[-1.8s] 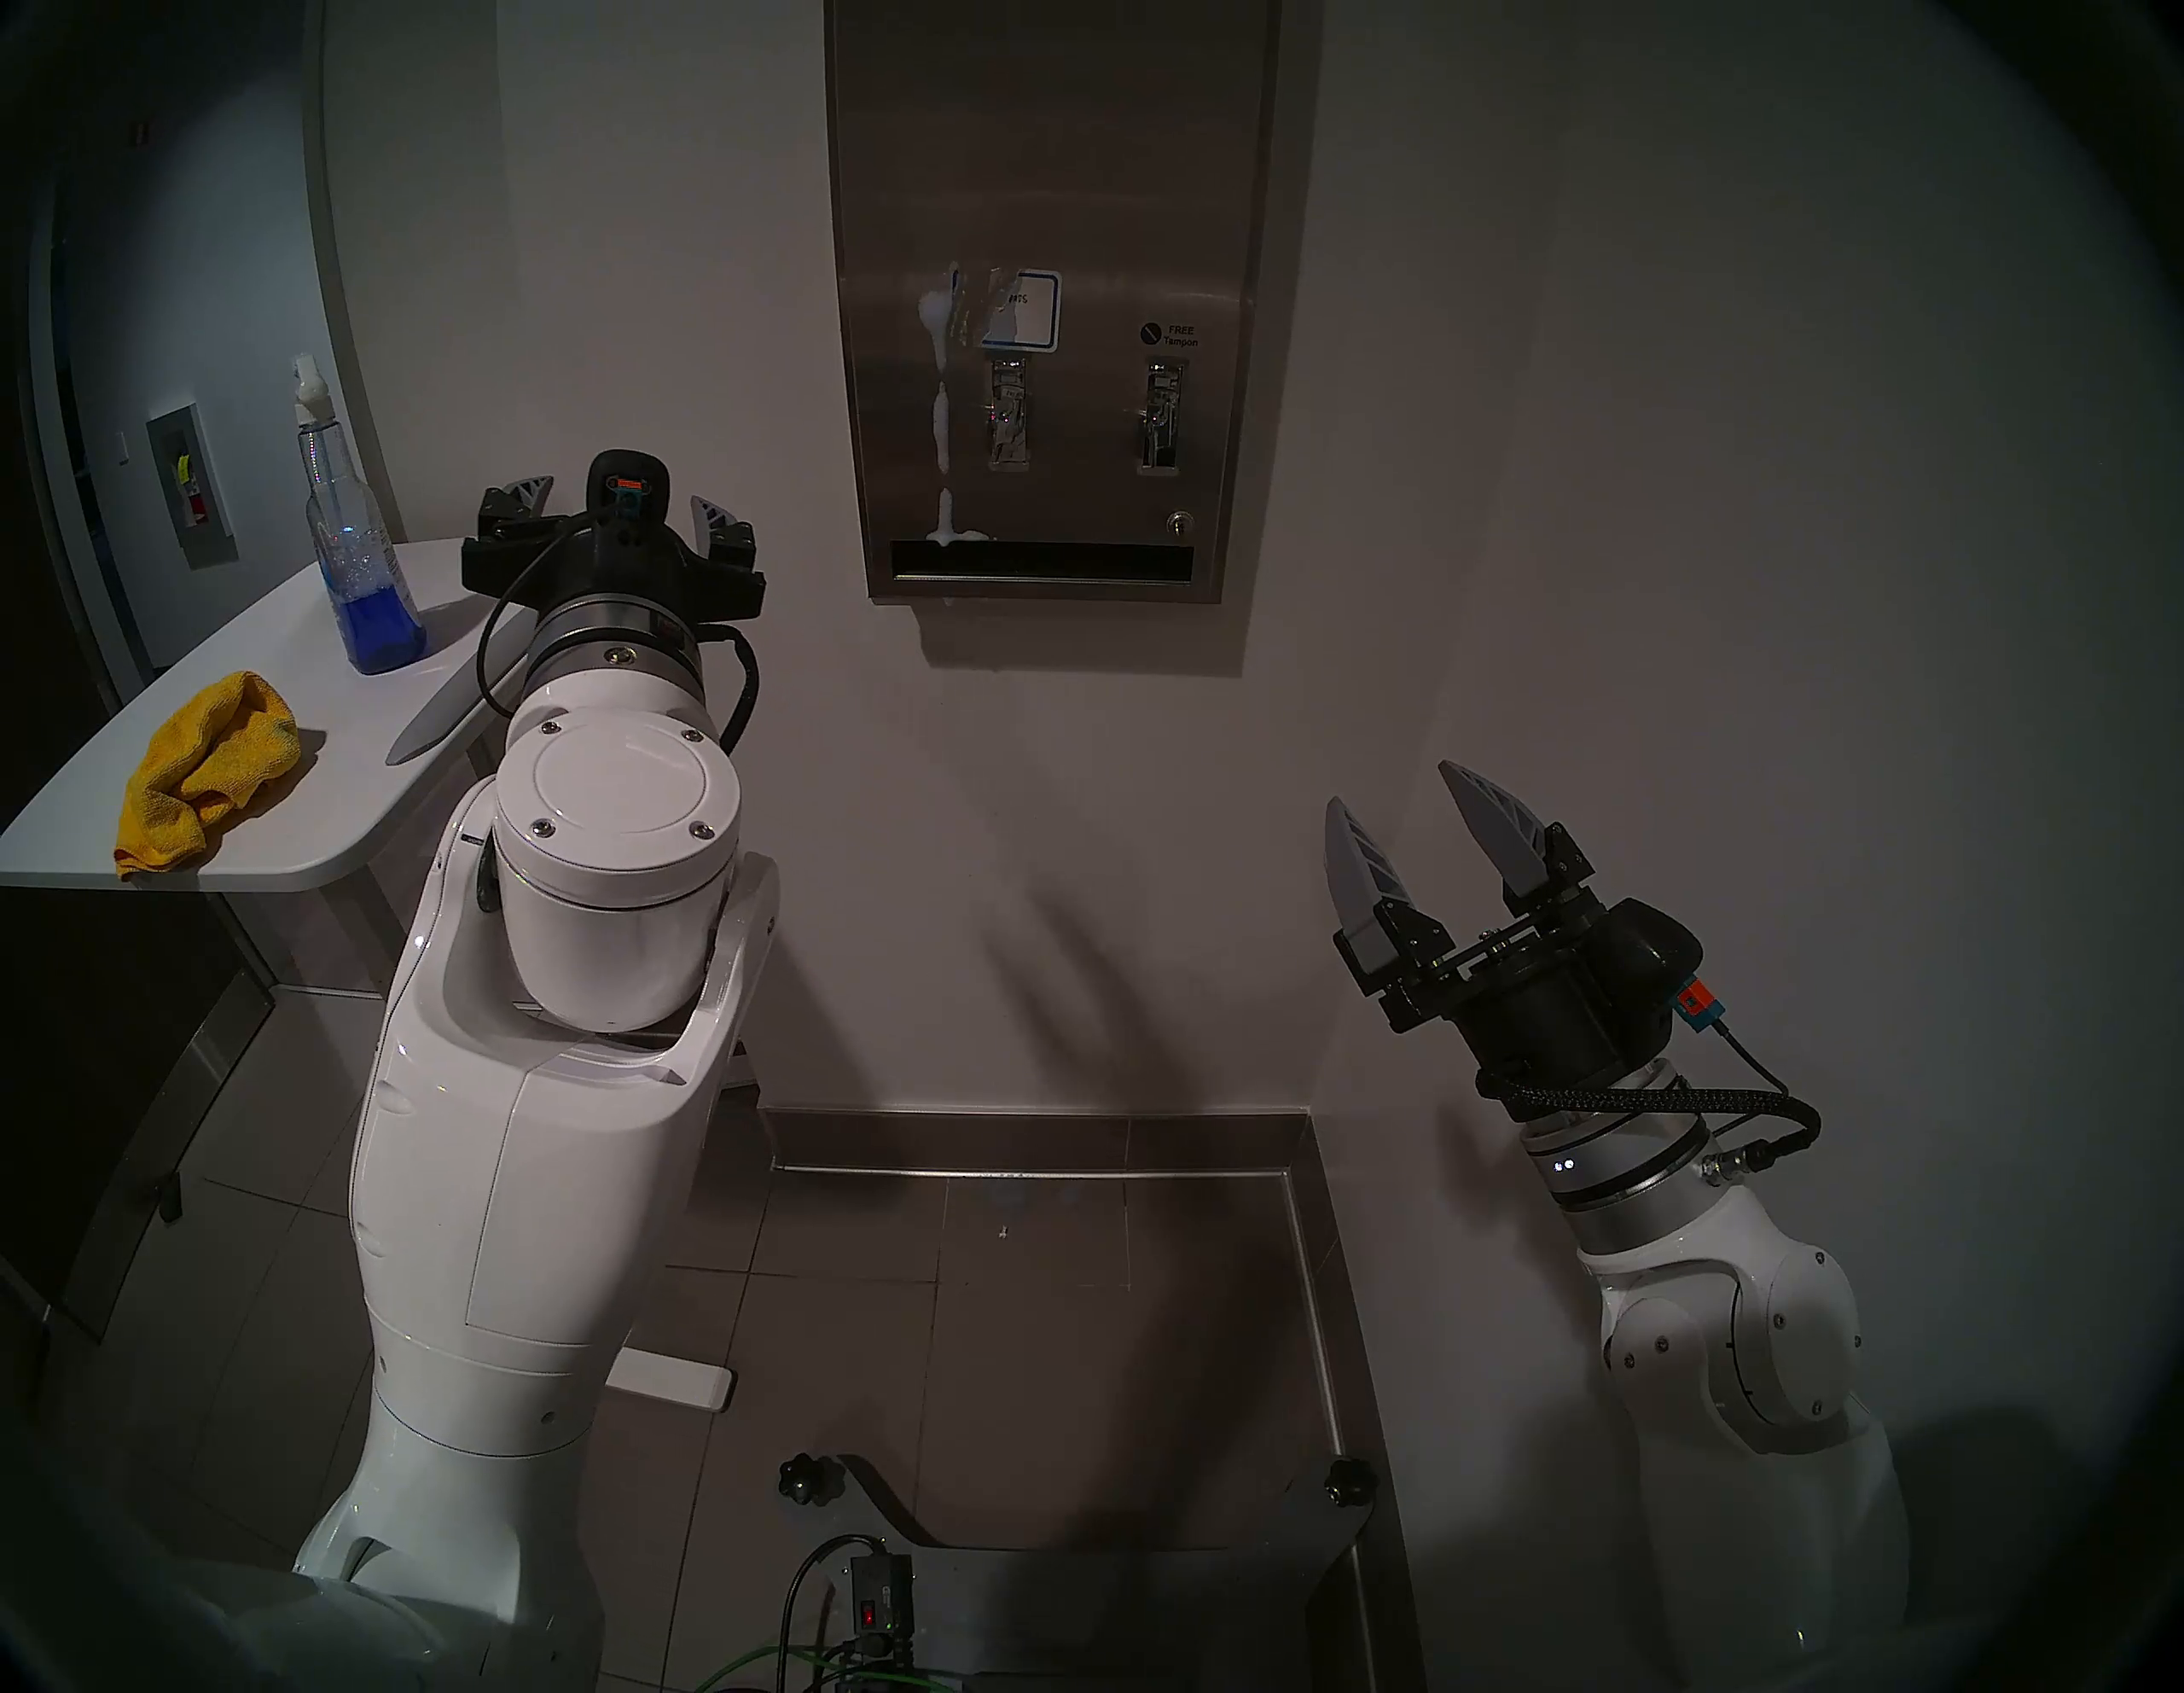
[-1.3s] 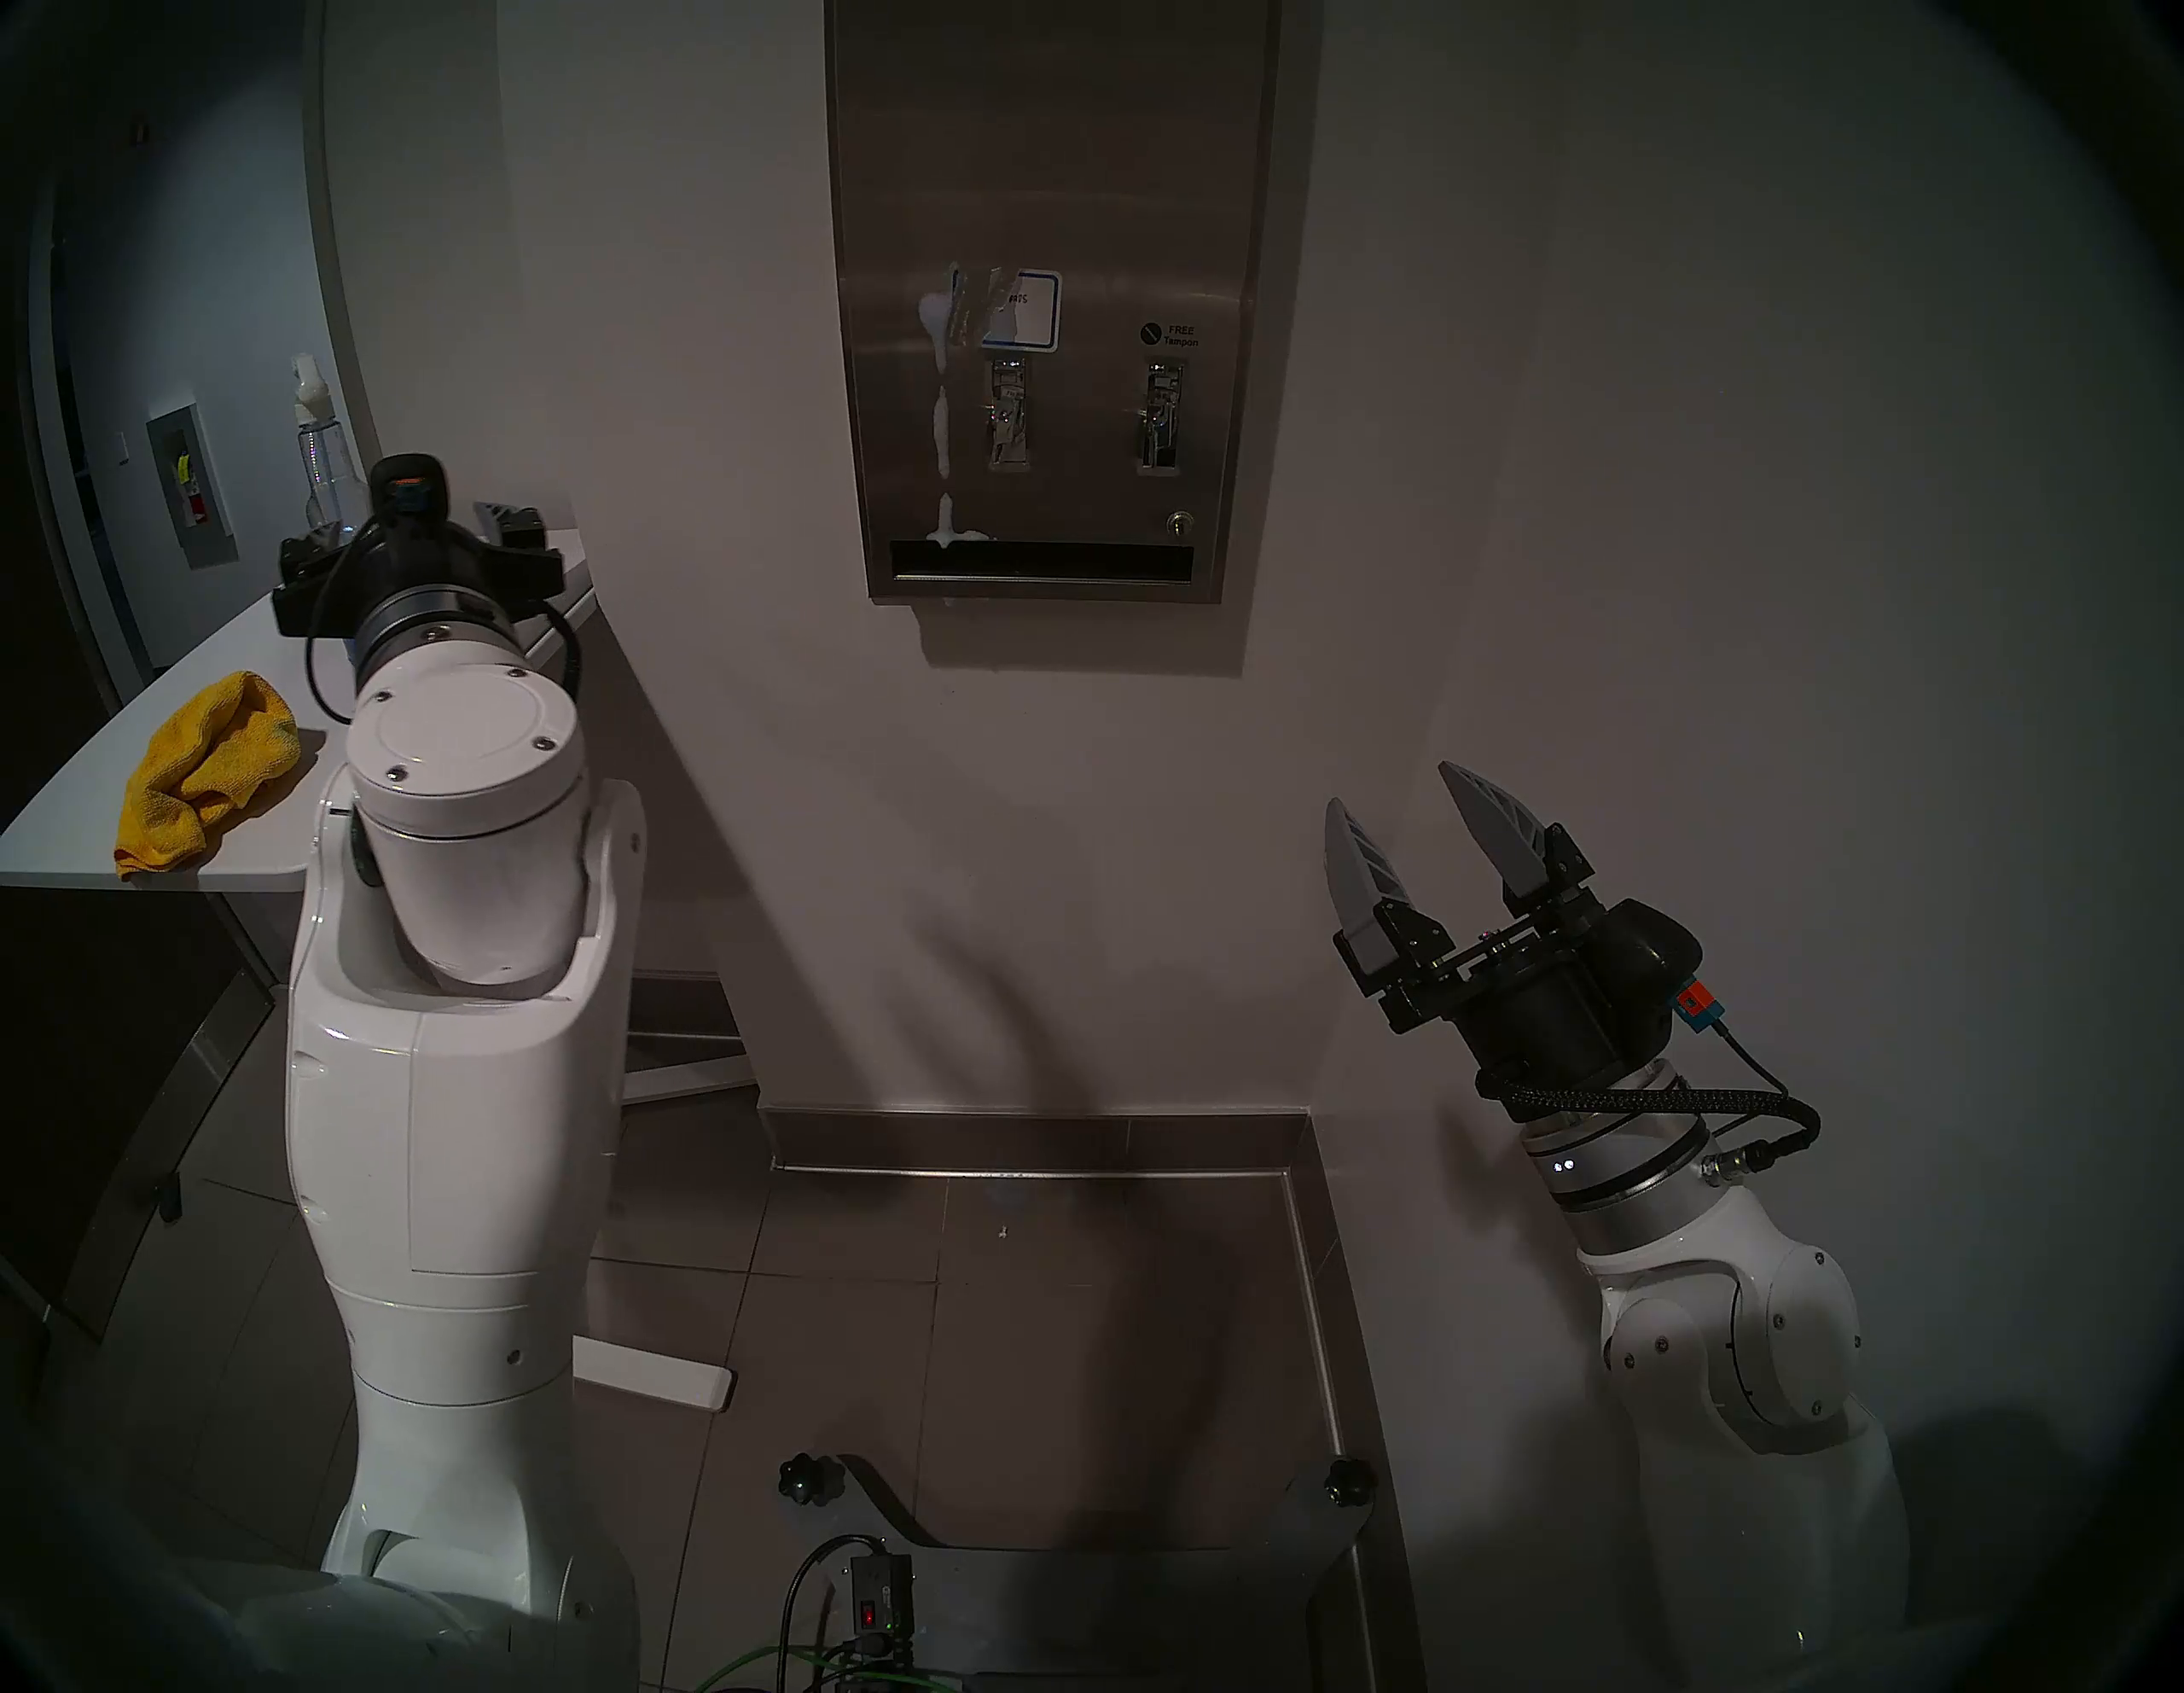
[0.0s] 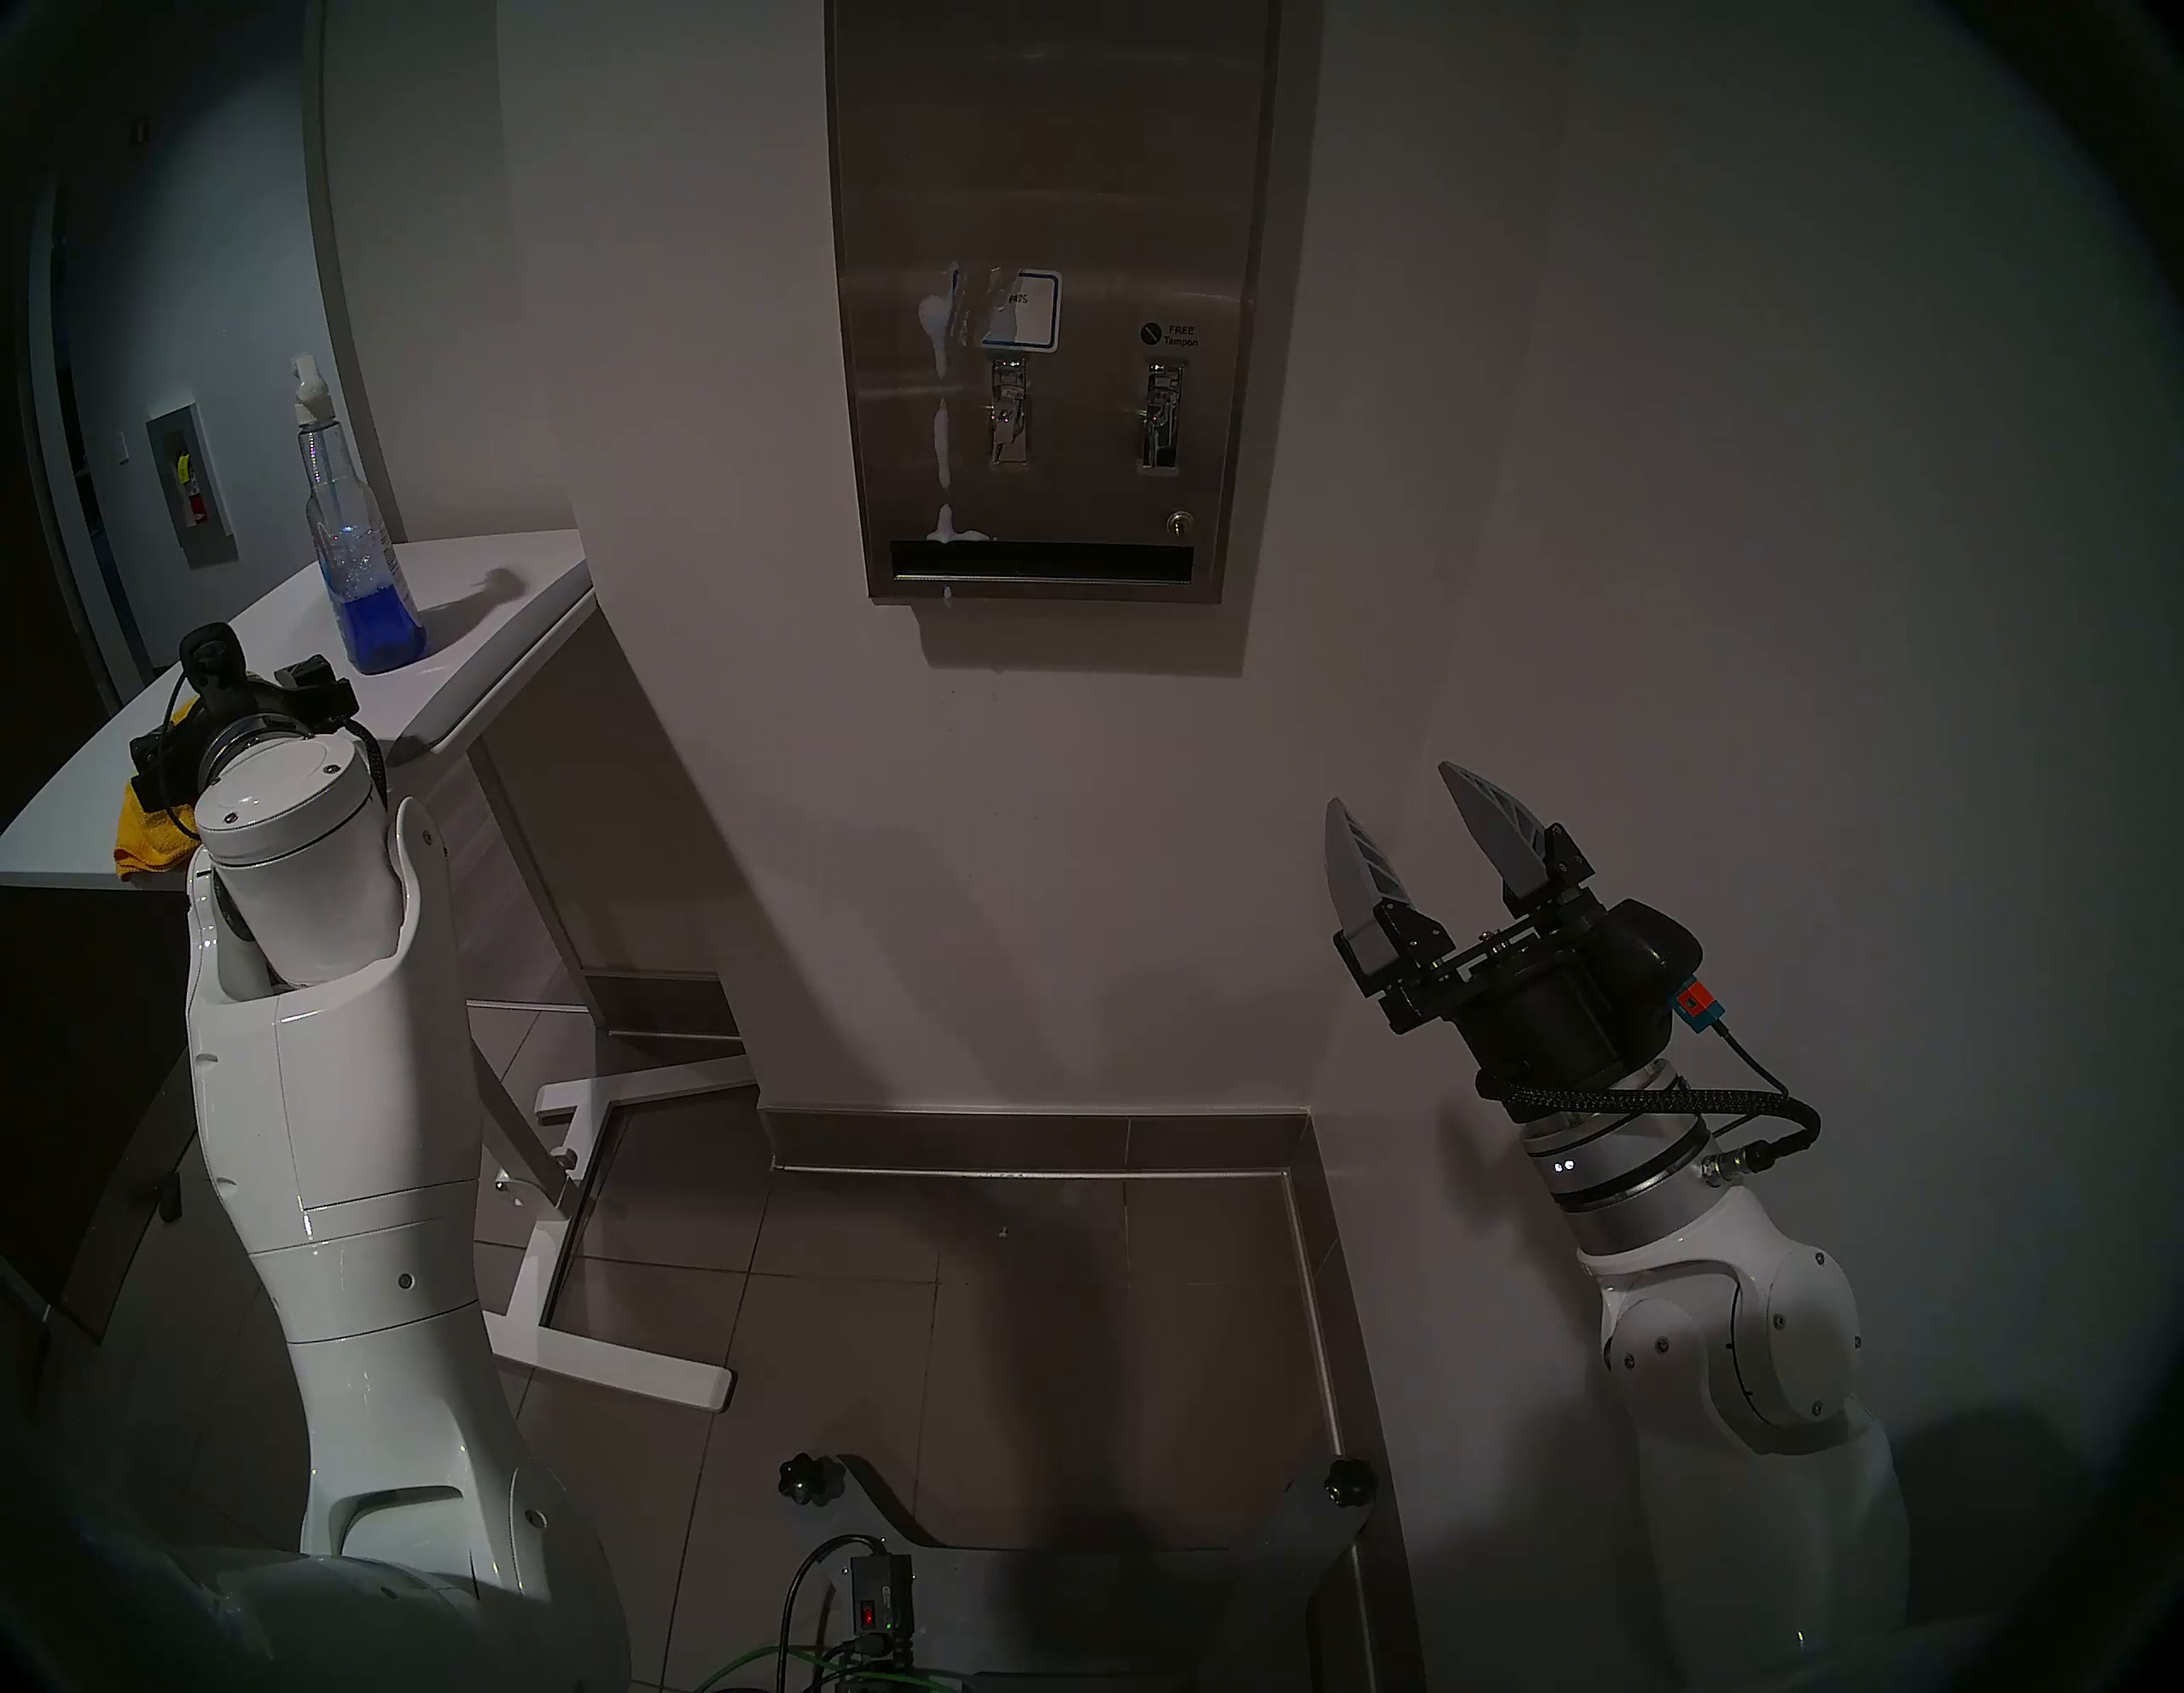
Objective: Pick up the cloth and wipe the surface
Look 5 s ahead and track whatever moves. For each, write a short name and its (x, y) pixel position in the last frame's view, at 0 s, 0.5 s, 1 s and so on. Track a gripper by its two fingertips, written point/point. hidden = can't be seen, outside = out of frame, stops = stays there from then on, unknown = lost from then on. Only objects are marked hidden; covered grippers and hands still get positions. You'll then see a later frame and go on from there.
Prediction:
yellow cloth: (208, 768) (208, 768) (209, 766) (231, 737) (354, 602) (513, 493) (669, 496) (826, 498) (887, 532) (959, 611) (950, 634)
robot's left gripper: (171, 736)/(273, 686) (157, 745)/(252, 693) (155, 779)/(243, 725) (199, 741)/(202, 739) (261, 539)/(265, 537) (484, 402)/(488, 401) (632, 430)/(637, 430) (724, 430)/(729, 430) (785, 462)/(790, 462) (855, 535)/(859, 535) (846, 561)/(850, 562)

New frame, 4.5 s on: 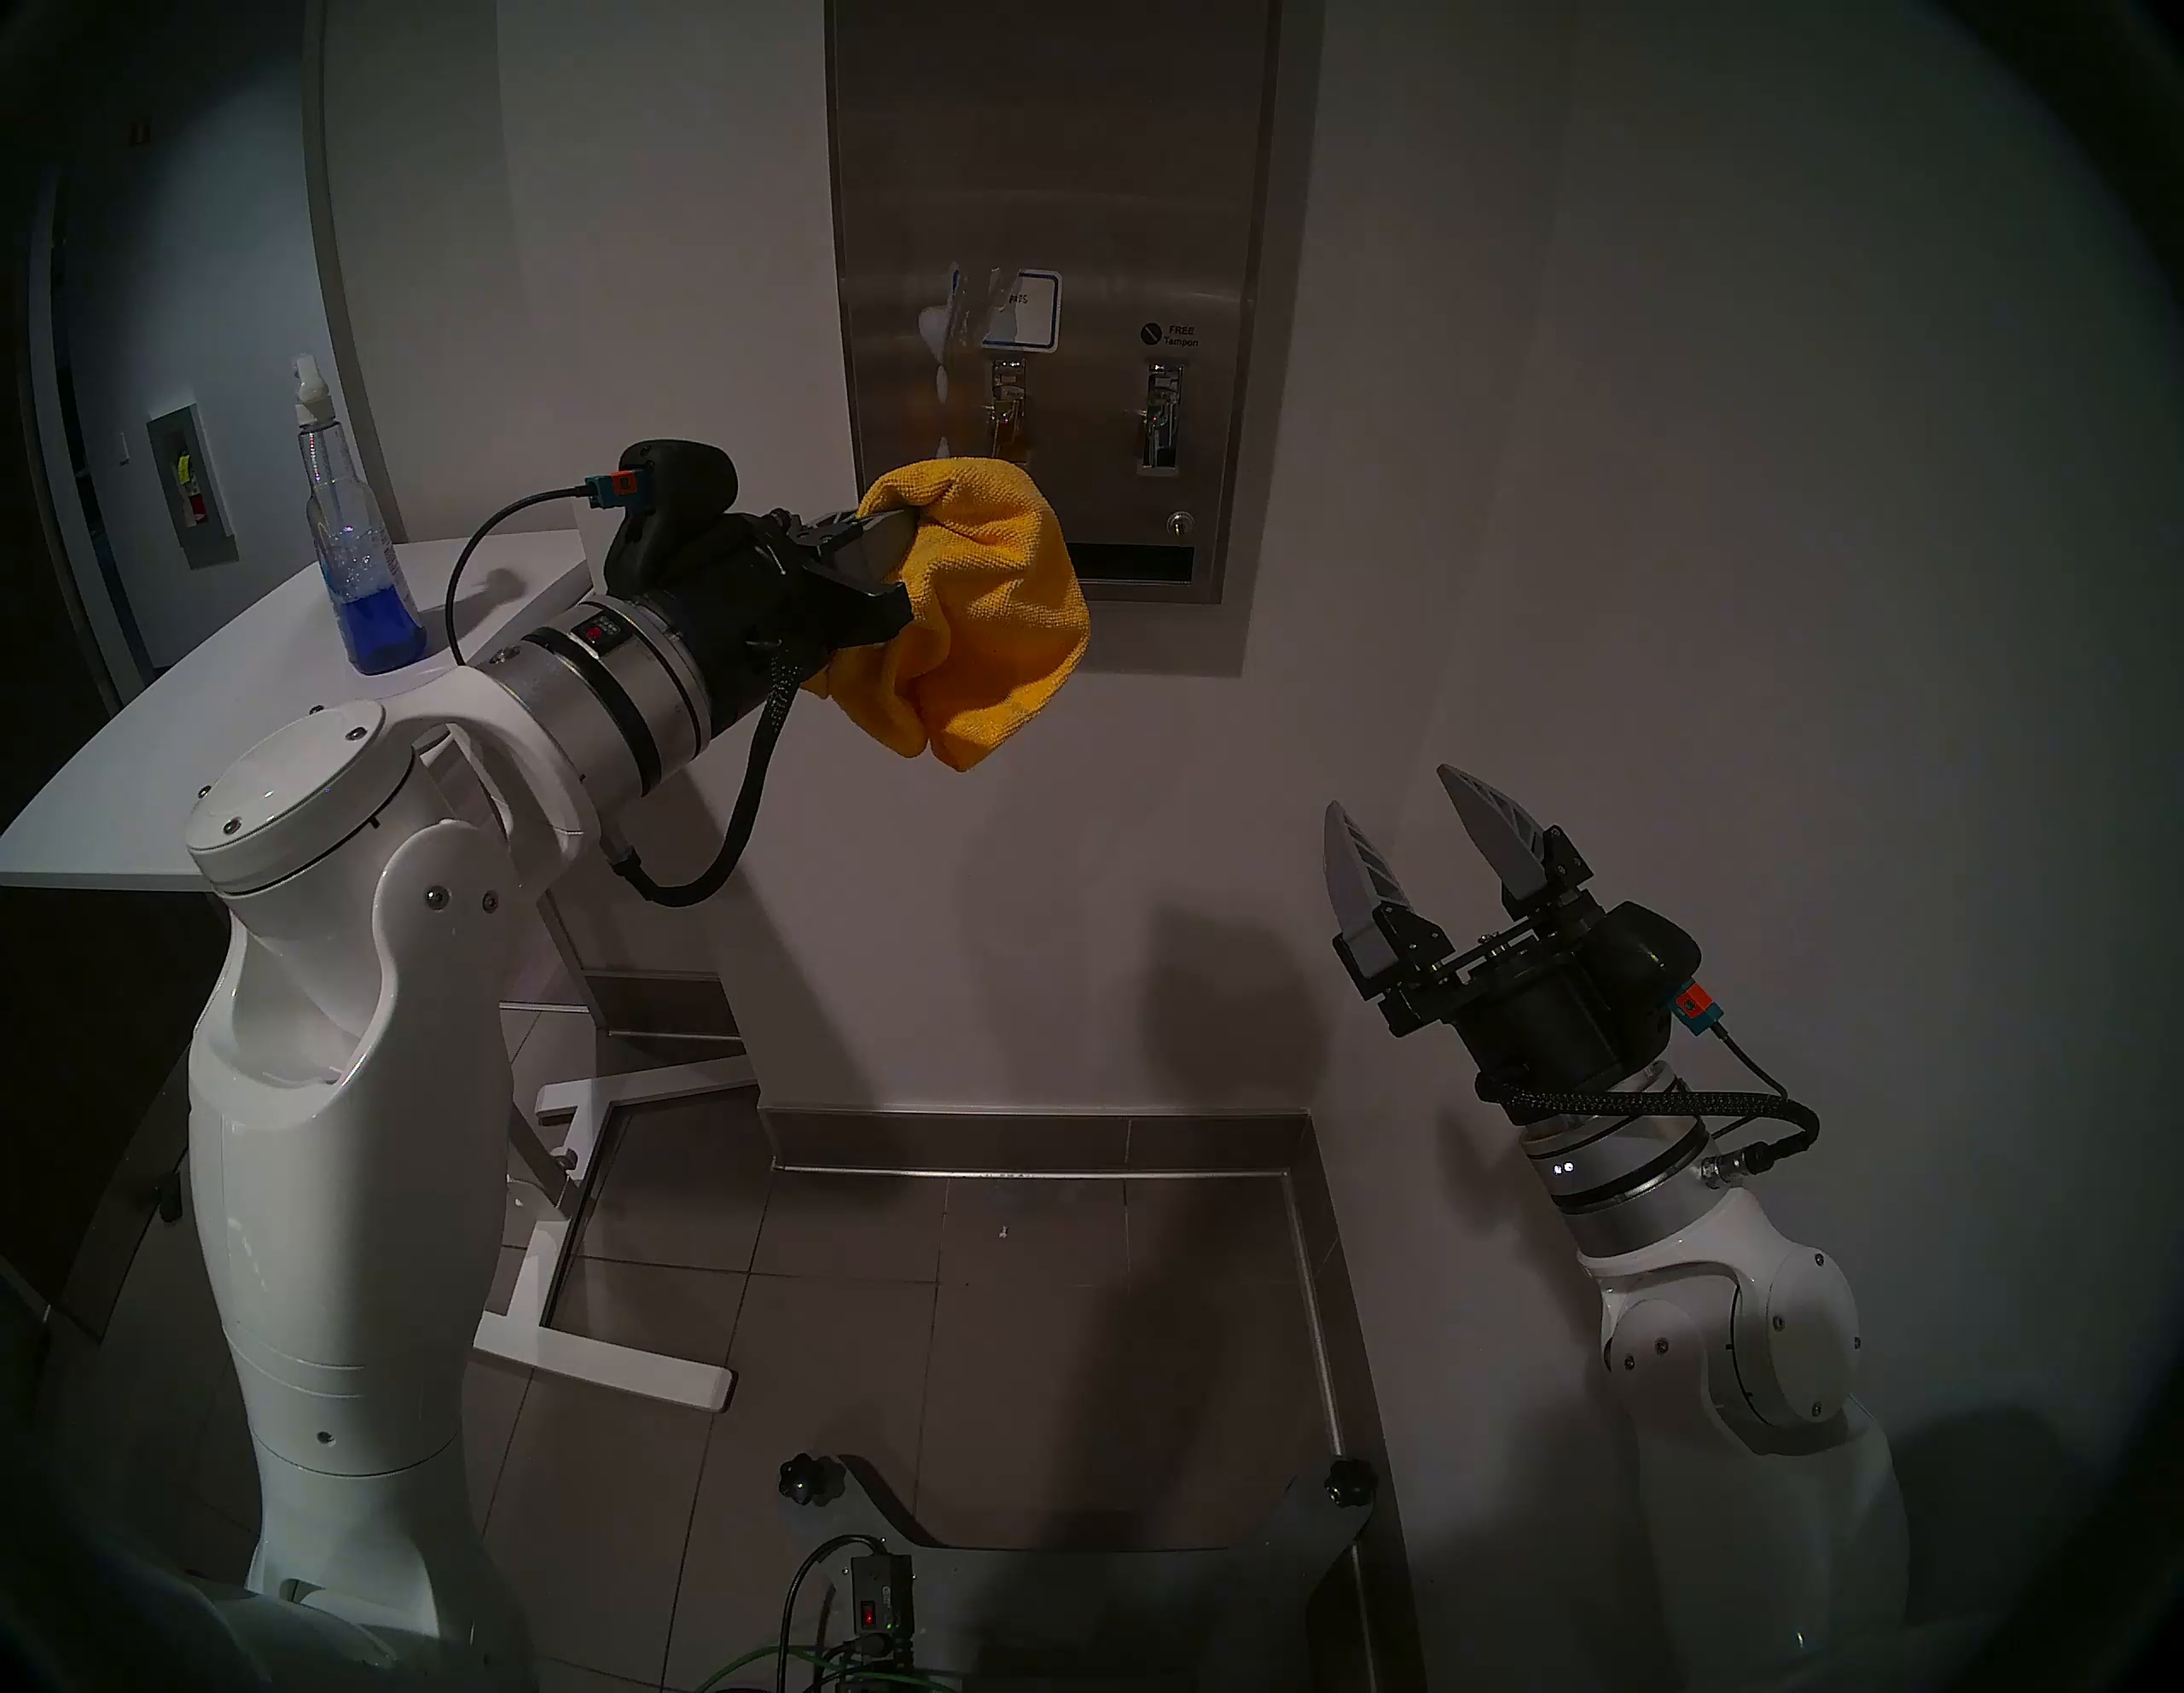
robot's right gripper: (1482, 833)/(1384, 875) (1482, 833)/(1384, 875) (1482, 833)/(1384, 875) (1433, 801)/(1334, 842) (1320, 751)/(1219, 804) (1206, 734)/(1104, 803) (1148, 711)/(1044, 782) (1140, 656)/(1035, 714) (1092, 661)/(987, 713) (1077, 671)/(973, 714) (1089, 678)/(993, 714)

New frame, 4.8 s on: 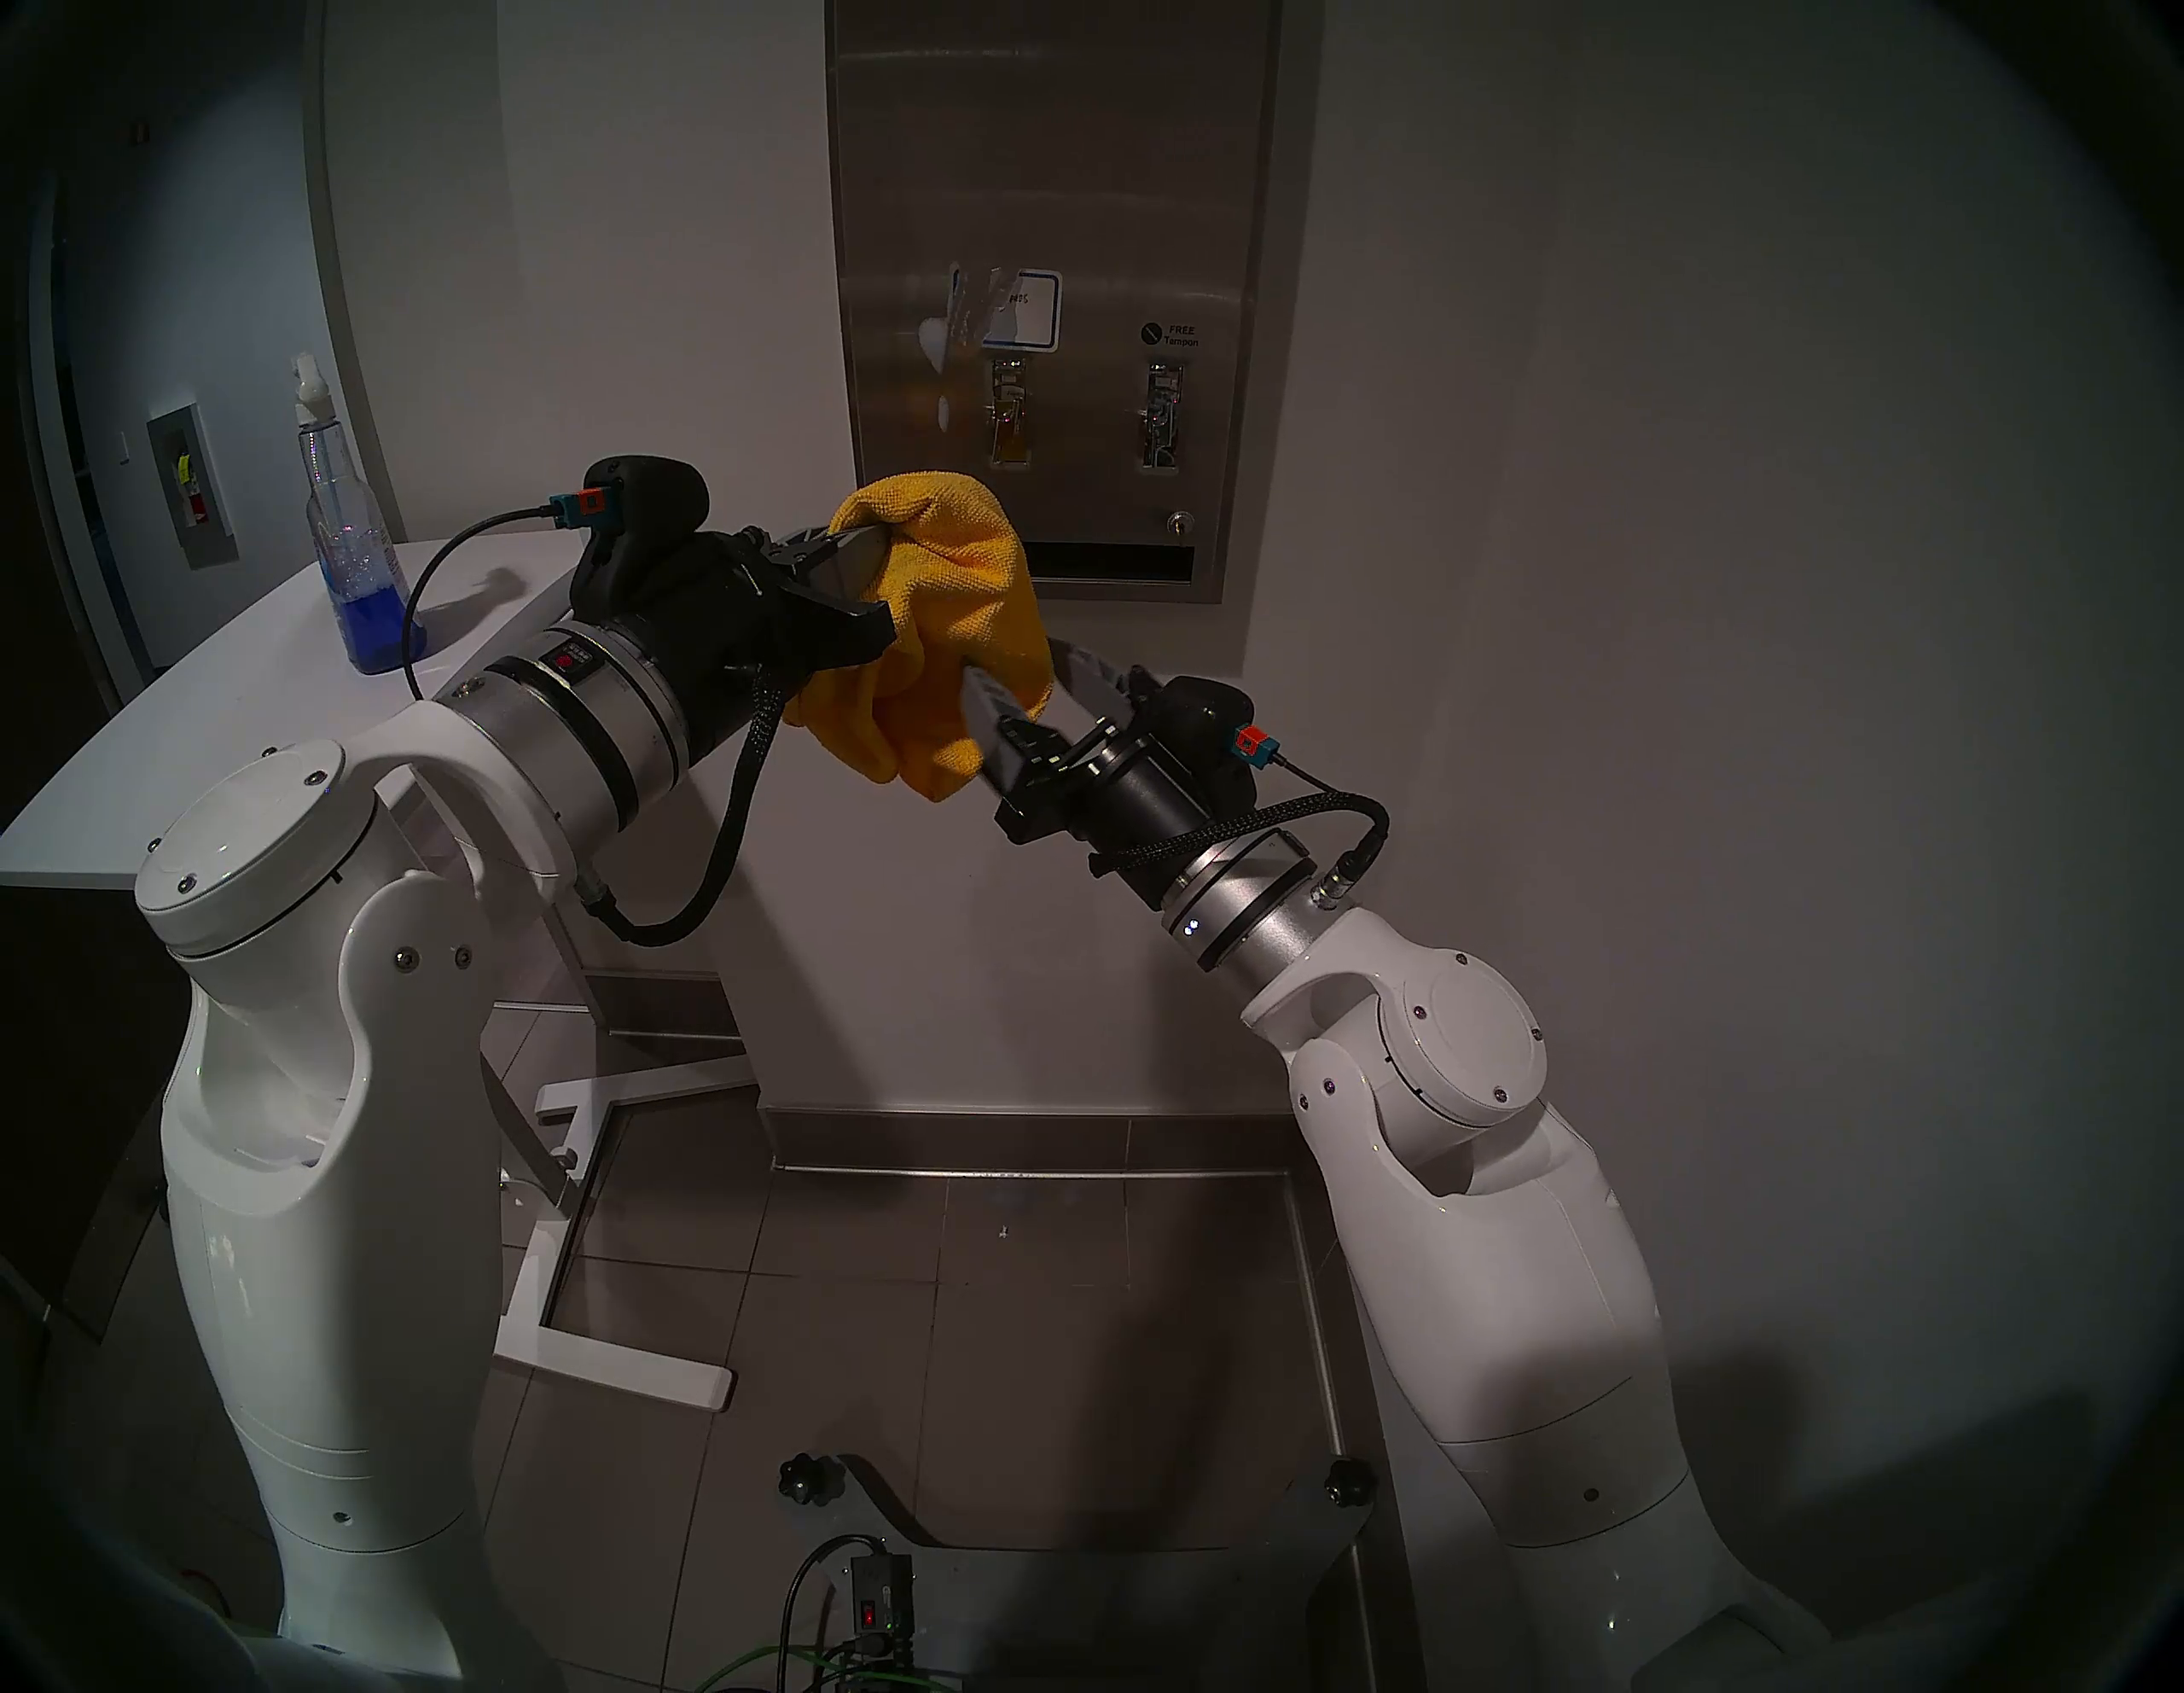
yellow cloth: (925, 631) (922, 631) (981, 664) (1002, 651) (1033, 640) (973, 589) (1021, 514) (976, 474) (980, 438) (975, 419) (947, 427)
robot's left gripper: (828, 552)/(833, 553) (829, 552)/(833, 553) (805, 546)/(861, 551) (770, 543)/(900, 555) stops
robot's right gripper: (1093, 677)/(993, 716) (1046, 687)/(1043, 688) (1075, 666)/(1073, 668) (1105, 598)/(1103, 599) (1128, 492)/(1125, 492) (1057, 417)/(1053, 417) (1079, 358)/(1076, 358) (1058, 320)/(1054, 320) (1052, 277)/(1049, 277) (1047, 240)/(1044, 240) (969, 293)/(966, 294)

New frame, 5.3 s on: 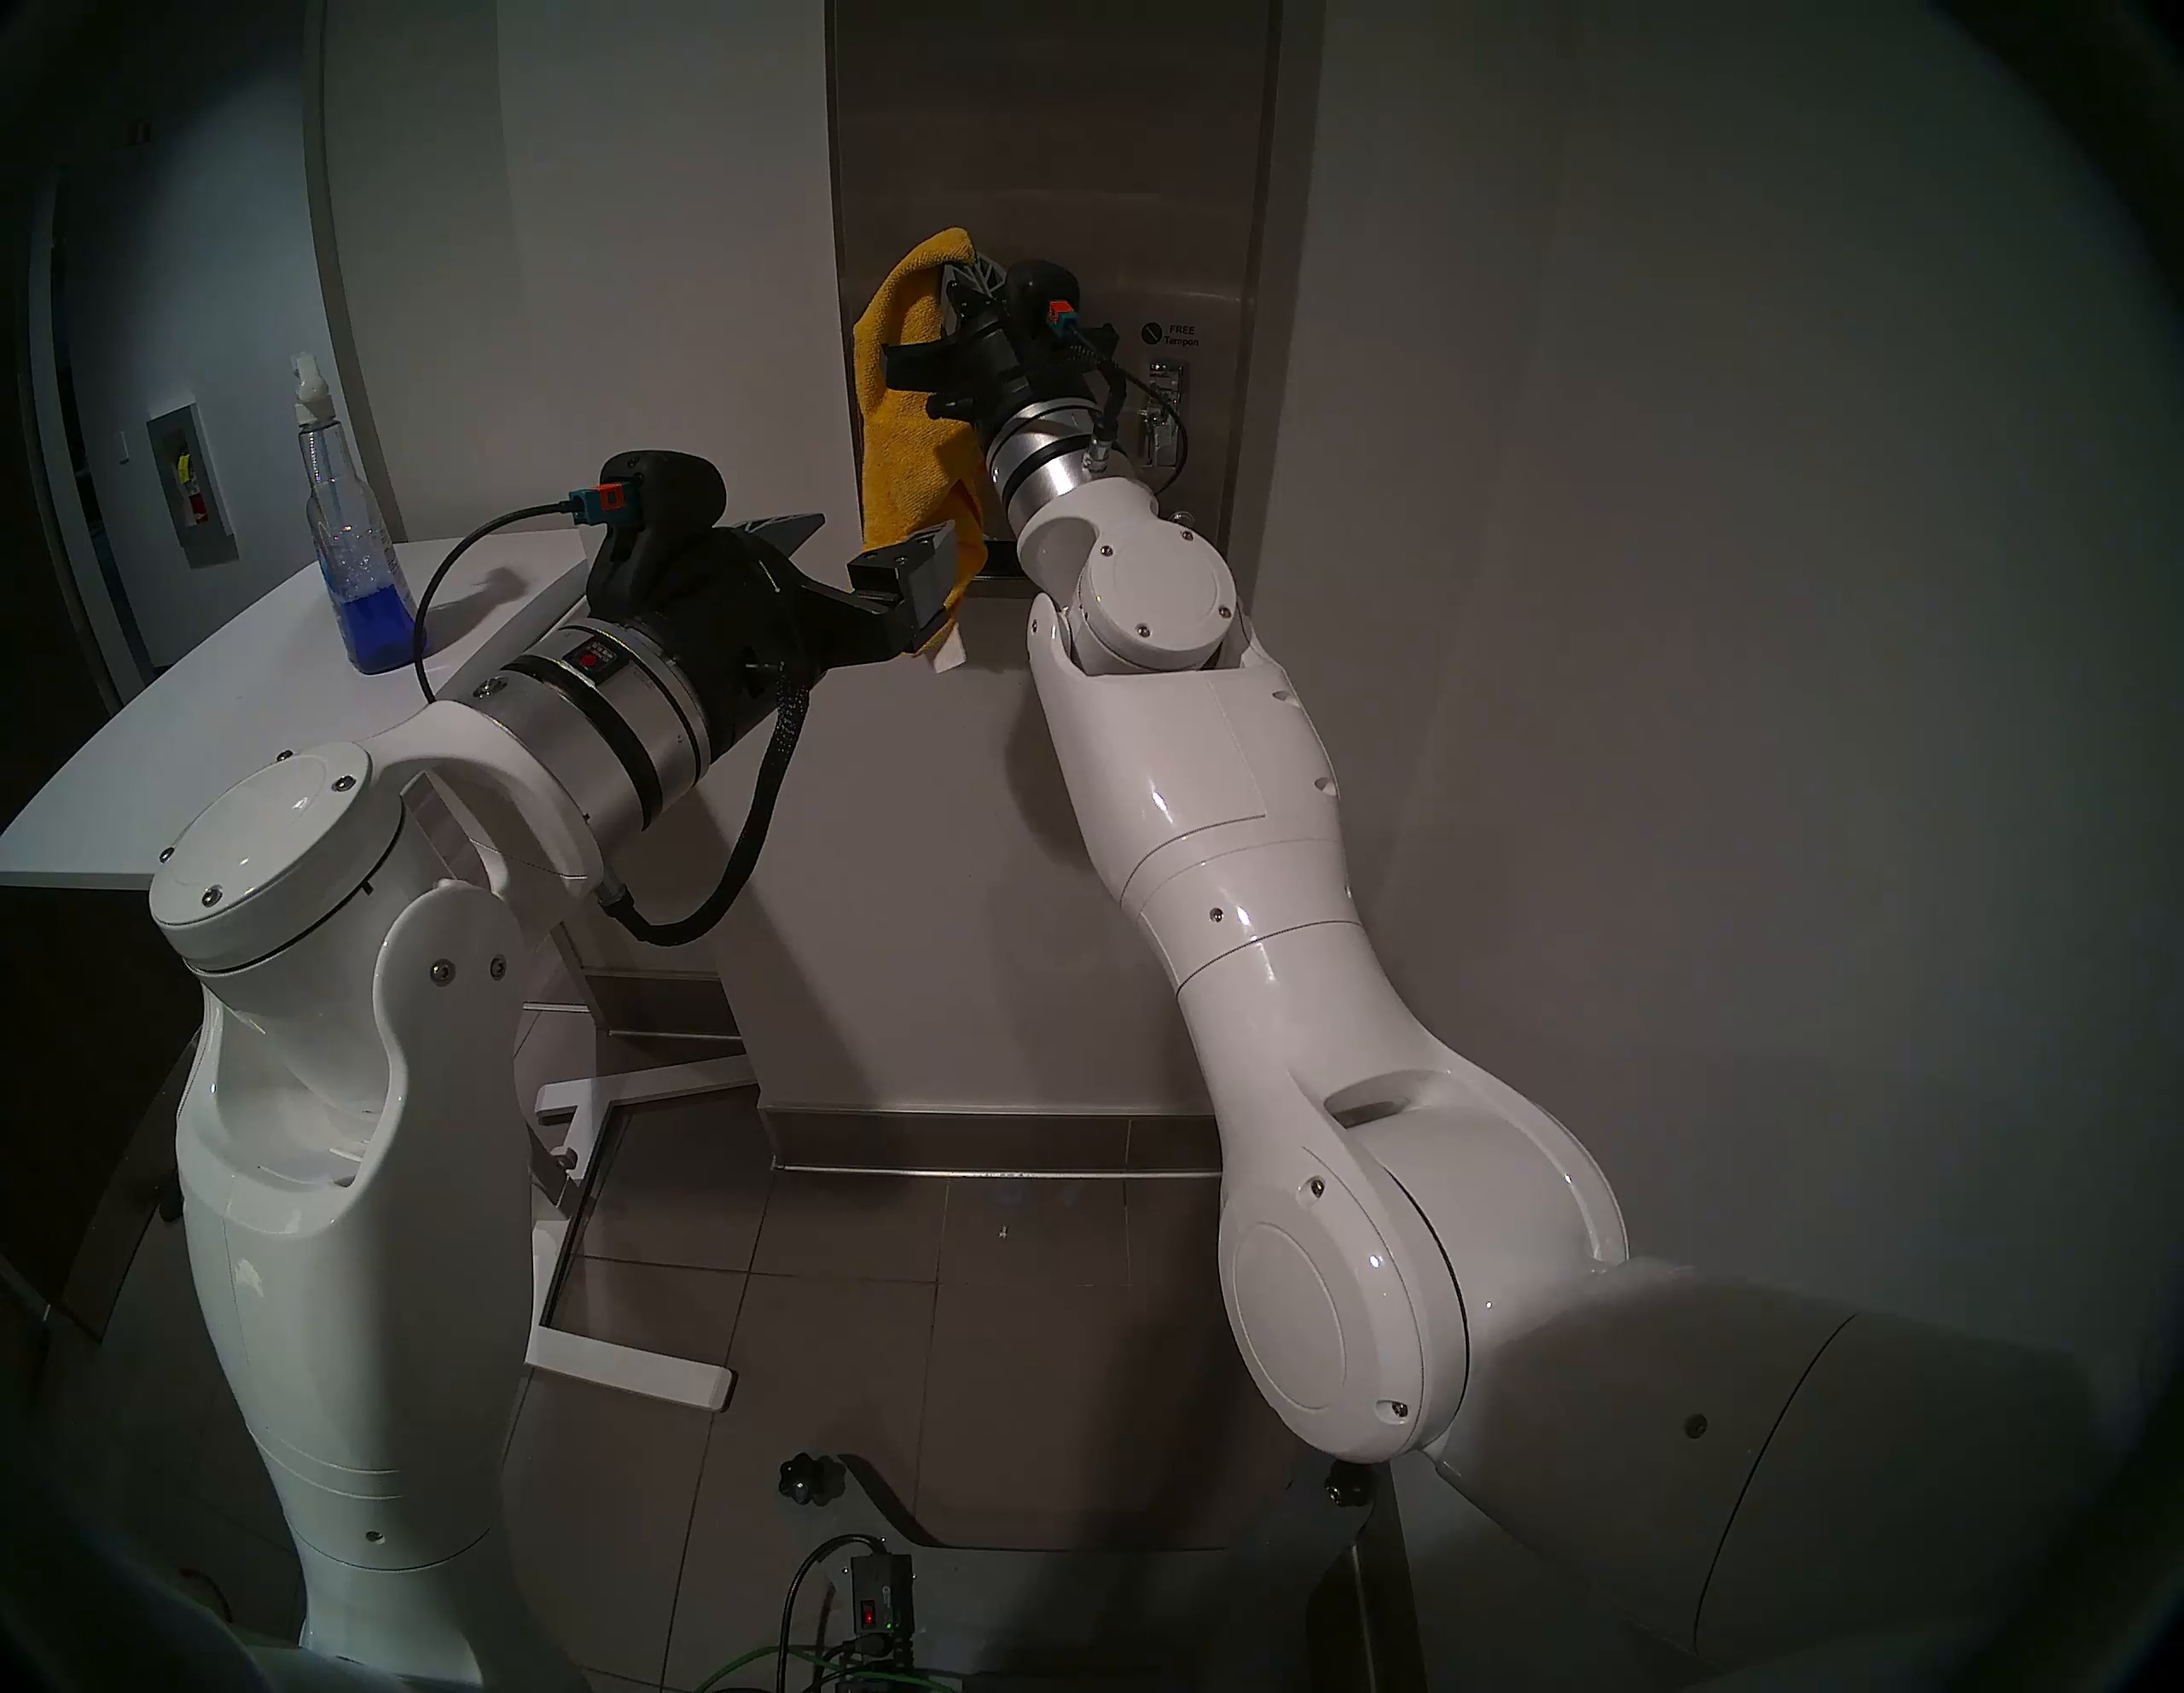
yellow cloth: (925, 433) (948, 457) (946, 470) (948, 464) (946, 461) (944, 473) (939, 503) (953, 659) (966, 717) (954, 719) (909, 622)
robot's right gripper: (975, 279)/(972, 279) (978, 310)/(975, 310) (981, 319)/(978, 319) (988, 315)/(985, 315) (980, 321)/(977, 321) (977, 331)/(975, 330) (970, 361)/(968, 361) (969, 638)/(967, 637) (990, 601)/(988, 601) (983, 601)/(980, 601) (929, 516)/(927, 516)

